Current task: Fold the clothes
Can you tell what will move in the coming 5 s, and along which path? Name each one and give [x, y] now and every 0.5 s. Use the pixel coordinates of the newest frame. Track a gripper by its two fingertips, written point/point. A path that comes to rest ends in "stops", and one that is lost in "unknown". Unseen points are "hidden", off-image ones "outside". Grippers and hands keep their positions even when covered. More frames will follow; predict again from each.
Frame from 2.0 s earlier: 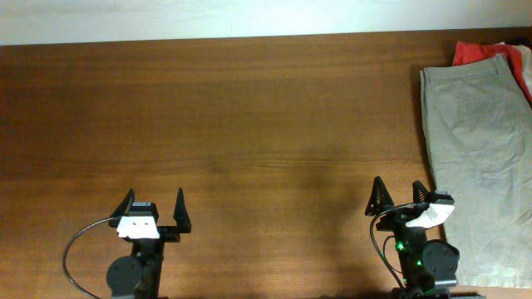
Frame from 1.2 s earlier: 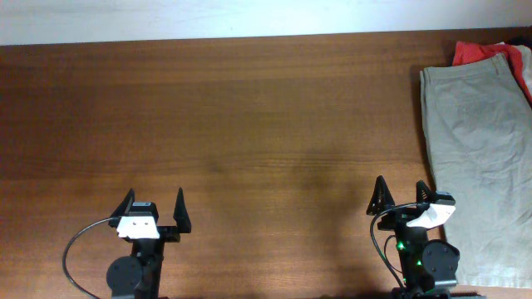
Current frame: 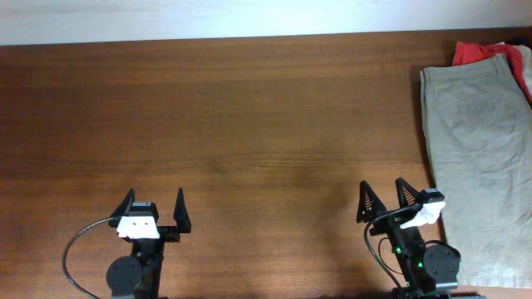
khaki shorts: [484, 171] [484, 171] [484, 171] [484, 171] [484, 171] [486, 169] [468, 163] [327, 152] [276, 161] stops
robot's left gripper: [134, 190]/[179, 189] [134, 190]/[179, 189] [134, 190]/[179, 189] [134, 190]/[179, 189] [134, 190]/[179, 189] [134, 190]/[179, 189] [134, 190]/[179, 189] [134, 190]/[179, 189] [134, 190]/[179, 189] [134, 190]/[179, 189] [117, 195]/[163, 187]
robot's right gripper: [363, 182]/[396, 179] [379, 173]/[419, 161] [390, 76]/[434, 79] [419, 93]/[458, 93] [427, 100]/[440, 101] [437, 92]/[442, 92] [456, 58]/[457, 58] [210, 127]/[210, 127] [231, 116]/[256, 113] [362, 114]/[397, 130] [368, 117]/[403, 135]

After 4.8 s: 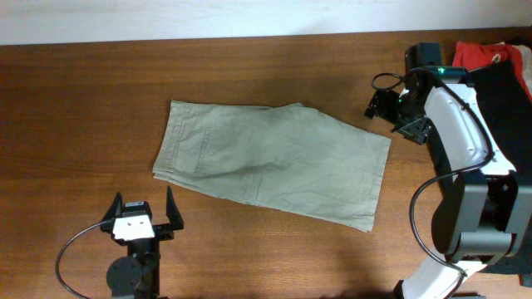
khaki shorts: [276, 161] [276, 161] [276, 161] [270, 160] [239, 154] [209, 147] [196, 145] [210, 147] [225, 149] [244, 151] [257, 152]
robot's left gripper: [123, 193]/[169, 188] [137, 174]/[189, 187] [157, 121]/[194, 120] [152, 154]/[183, 144] [175, 159]/[185, 156] [129, 167]/[129, 167] [132, 122]/[132, 122] [179, 103]/[179, 103] [231, 125]/[231, 125] [252, 138]/[252, 138] [262, 127]/[262, 127]
robot's right gripper: [369, 117]/[404, 135] [368, 117]/[403, 136] [368, 119]/[402, 137] [368, 119]/[402, 136] [368, 119]/[402, 136] [368, 119]/[403, 136] [368, 119]/[402, 136] [347, 115]/[382, 129] [345, 115]/[380, 129] [338, 119]/[371, 132] [330, 133]/[330, 133]

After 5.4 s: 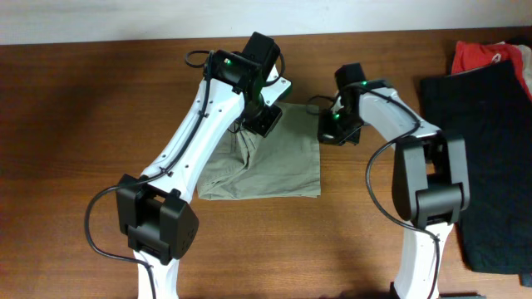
khaki shorts: [261, 151] [264, 151] [266, 150] [268, 149] [274, 149] [279, 149] [279, 149] [279, 149] [279, 149] [285, 151] [298, 157]
robot's left gripper: [263, 128]/[263, 128] [269, 127]/[269, 127] [291, 128]/[291, 128] [295, 140]/[295, 140] [309, 140]/[309, 140] [274, 128]/[283, 131] [244, 134]/[259, 135] stops
robot's right gripper: [323, 140]/[323, 141] [321, 142]/[321, 142] [321, 141]/[321, 141] [328, 140]/[328, 140] [333, 139]/[334, 139] [365, 138]/[367, 139] [315, 163]/[342, 170] [306, 165]/[330, 171] [315, 165]/[329, 168] [326, 167]/[326, 167] [342, 174]/[342, 174]

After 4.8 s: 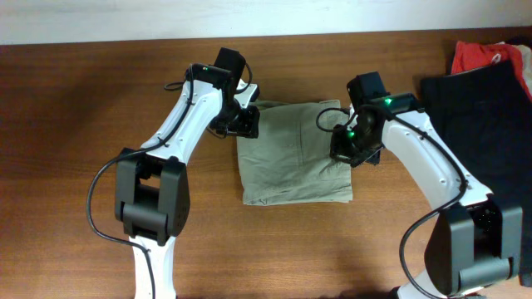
khaki shorts: [293, 154] [302, 159] [304, 160] [306, 161] stops
robot's left gripper: [240, 133]/[257, 135] [240, 133]/[257, 135] [258, 119]/[258, 119] [267, 126]/[267, 126] [227, 116]/[227, 116] [261, 164]/[261, 164] [247, 182]/[247, 182] [236, 158]/[251, 158] [227, 134]/[259, 137] [242, 146]/[270, 148] [261, 148]/[274, 150]
robot's right gripper: [338, 158]/[338, 159] [343, 185]/[361, 191] [342, 118]/[342, 119] [333, 130]/[333, 130] [364, 130]/[364, 130] [346, 183]/[346, 183] [345, 201]/[345, 201] [353, 131]/[386, 152] [403, 130]/[433, 157] stops

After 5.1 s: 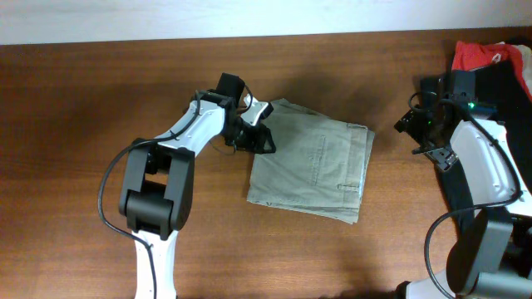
khaki shorts: [310, 162] [279, 132] [173, 118] [103, 101] [119, 85] [118, 84] [94, 88] [60, 91] [61, 99] [78, 81] [78, 79]
robot's left gripper: [262, 148]/[275, 150] [238, 123]/[238, 123] [71, 147]/[71, 147] [88, 143]/[88, 143] [120, 124]/[121, 124] [97, 123]/[97, 123] [41, 167]/[41, 167] [57, 132]/[57, 132] [53, 139]/[53, 139] [71, 117]/[71, 117] [67, 117]/[82, 99]

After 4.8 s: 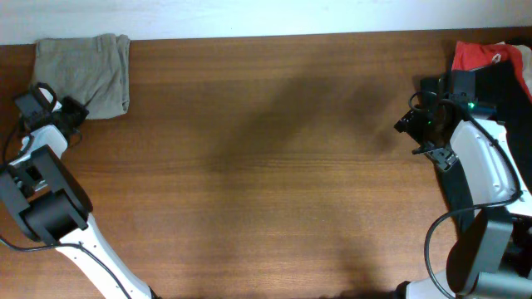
robot's left gripper: [77, 111]/[80, 108] [47, 137]/[62, 115] [56, 115]/[56, 115] [59, 127]/[59, 127] [53, 65]/[53, 65] [104, 54]/[128, 32] stops
robot's right gripper: [404, 130]/[433, 157] [404, 130]/[433, 157] [404, 130]/[433, 157] [404, 130]/[433, 157] [402, 125]/[430, 153] [368, 131]/[398, 156] [362, 145]/[400, 163] [367, 155]/[406, 172] [386, 168]/[430, 173] [372, 182]/[410, 180] [373, 175]/[412, 171]

